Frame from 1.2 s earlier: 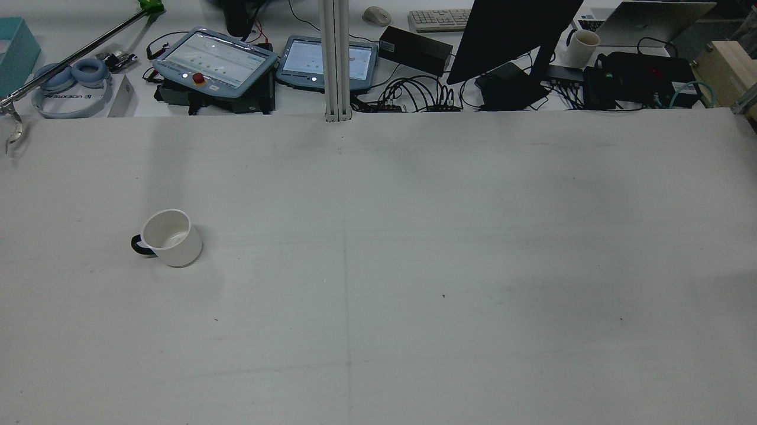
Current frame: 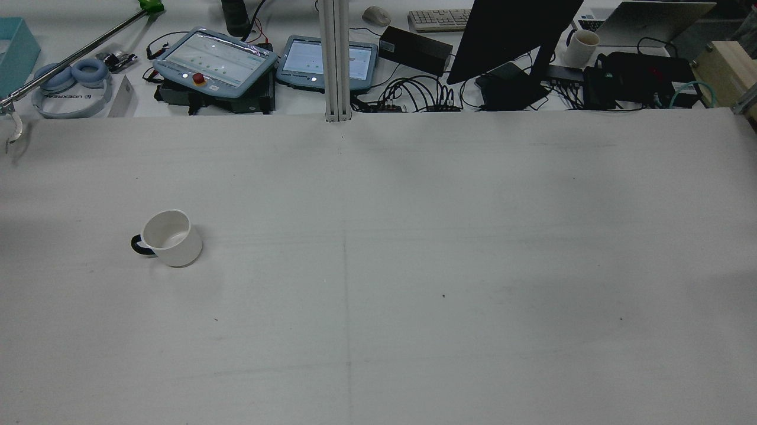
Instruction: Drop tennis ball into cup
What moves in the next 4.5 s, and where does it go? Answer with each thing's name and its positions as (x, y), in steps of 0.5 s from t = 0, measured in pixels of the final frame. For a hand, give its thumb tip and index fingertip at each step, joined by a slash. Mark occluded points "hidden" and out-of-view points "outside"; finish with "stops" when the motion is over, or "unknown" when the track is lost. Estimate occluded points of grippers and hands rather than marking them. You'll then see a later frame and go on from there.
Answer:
yellow tennis ball: hidden (31, 143) (59, 159) (106, 186) (123, 192) (124, 191) (134, 202) (148, 217) (159, 226) (169, 235)
five-fingered robot hand: outside (53, 165)/(74, 156) (78, 181)/(100, 172) (120, 207)/(141, 199) (134, 213)/(179, 183) (137, 221)/(194, 161) (124, 230)/(193, 153) (110, 235)/(192, 149) outside outside

